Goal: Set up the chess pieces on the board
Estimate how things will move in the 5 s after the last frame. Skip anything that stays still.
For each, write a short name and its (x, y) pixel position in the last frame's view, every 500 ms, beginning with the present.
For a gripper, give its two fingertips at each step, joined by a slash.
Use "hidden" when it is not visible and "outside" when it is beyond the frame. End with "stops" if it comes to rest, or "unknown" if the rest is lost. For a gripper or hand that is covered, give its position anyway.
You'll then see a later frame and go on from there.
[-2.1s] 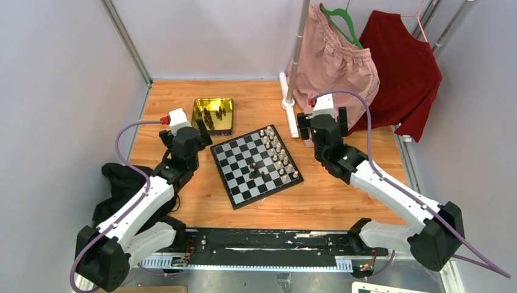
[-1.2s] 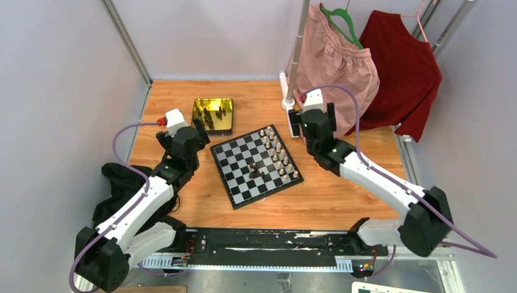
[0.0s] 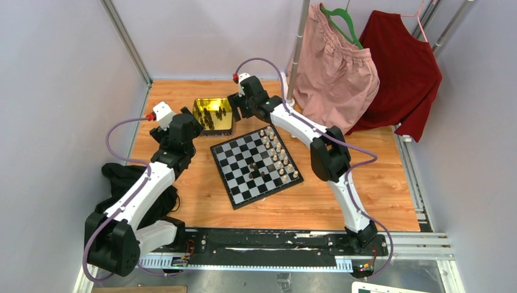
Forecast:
gold tin of dark chess pieces: (213, 117) (213, 117) (214, 117) (217, 118) (219, 116) (226, 109) (255, 110) (299, 136) (325, 153) (337, 159) (339, 155)
robot's left gripper: (169, 135)/(189, 120) (170, 138)/(190, 123) (172, 139)/(191, 124) (174, 140)/(192, 124) (172, 141)/(190, 125) (169, 143)/(187, 127) (170, 145)/(189, 130) (172, 144)/(191, 129) (186, 142)/(205, 128) (189, 140)/(208, 127) (191, 142)/(209, 130)
robot's right gripper: (233, 116)/(248, 109) (224, 121)/(238, 115) (228, 124)/(238, 120) (234, 121)/(238, 119) (241, 117)/(241, 117) (242, 105)/(242, 105) (280, 102)/(280, 102) (337, 144)/(337, 144) (366, 174)/(366, 174) (359, 169)/(359, 169) (357, 171)/(365, 175)

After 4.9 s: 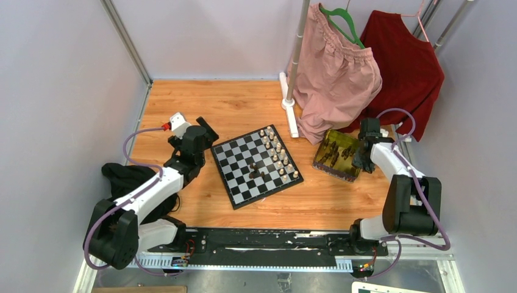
robot's left gripper: (191, 141)/(209, 127) (188, 146)/(207, 133) (193, 150)/(210, 138) (206, 154)/(209, 151) (210, 160)/(210, 160) (212, 159)/(213, 159) (213, 158)/(213, 158) (210, 157)/(211, 157) (207, 155)/(209, 153) (189, 147)/(205, 136) (186, 152)/(207, 141)
robot's right gripper: (359, 168)/(363, 170) (359, 162)/(369, 166) (328, 147)/(330, 147) (311, 140)/(311, 140) (304, 143)/(304, 143) (294, 149)/(294, 149) (286, 147)/(286, 147) (281, 142)/(281, 142) (281, 137)/(281, 137) (288, 118)/(293, 116) (263, 164)/(270, 156)

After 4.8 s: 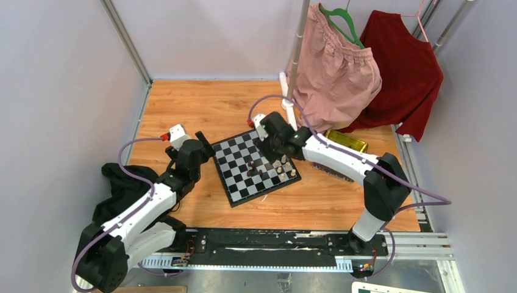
dark chess piece: (250, 164) (250, 164) (250, 164) (250, 164) (250, 164) (248, 162) (236, 153) (226, 145) stops
robot's left gripper: (188, 152)/(207, 142) (185, 154)/(206, 144) (184, 157)/(205, 148) (184, 157)/(205, 148) (184, 157)/(205, 147) (183, 157)/(204, 147) (181, 158)/(201, 147) (181, 161)/(202, 151) (182, 163)/(202, 153) stops
robot's right gripper: (267, 157)/(275, 150) (254, 164)/(260, 156) (247, 161)/(252, 155) (247, 162)/(250, 158) (247, 164)/(249, 161) (247, 161)/(247, 161) (233, 150)/(233, 150) (222, 146)/(223, 146) (222, 144)/(222, 144) (221, 146)/(225, 141) (228, 149)/(232, 143)

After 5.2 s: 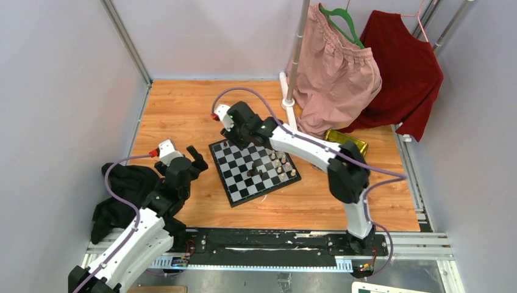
dark chess piece: (254, 165) hidden hidden hidden hidden (239, 153) (230, 150) (227, 151) (227, 151) hidden (227, 151)
robot's right gripper: (235, 144)/(240, 137) (258, 167)/(263, 161) (255, 167)/(260, 162) (251, 168)/(255, 163) (250, 165)/(250, 165) (236, 150)/(236, 150) (229, 149)/(229, 149) (226, 151)/(226, 150) (224, 153)/(228, 149) (229, 158)/(233, 152) (249, 173)/(253, 167)

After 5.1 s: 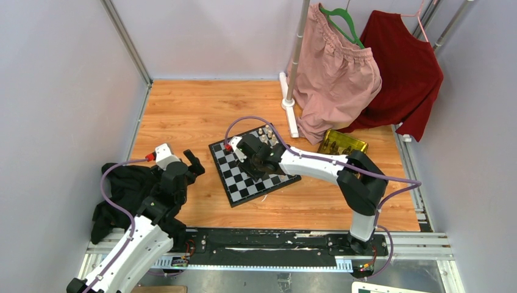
robot's right gripper: (250, 176)/(255, 170) (248, 176)/(252, 171) (248, 177)/(251, 172) (246, 175)/(247, 174) (235, 165)/(236, 164) (227, 163)/(227, 162) (228, 159)/(229, 159) (229, 157)/(230, 156) (228, 158)/(231, 154) (231, 162)/(235, 156) (249, 166)/(253, 160)

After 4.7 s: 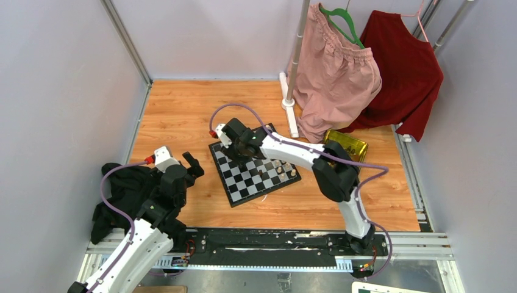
robot's right gripper: (236, 163)/(240, 158) (253, 169)/(258, 163) (255, 171)/(261, 165) (259, 172)/(261, 170) (255, 169)/(257, 167) (235, 162)/(236, 161) (230, 165)/(232, 163) stops

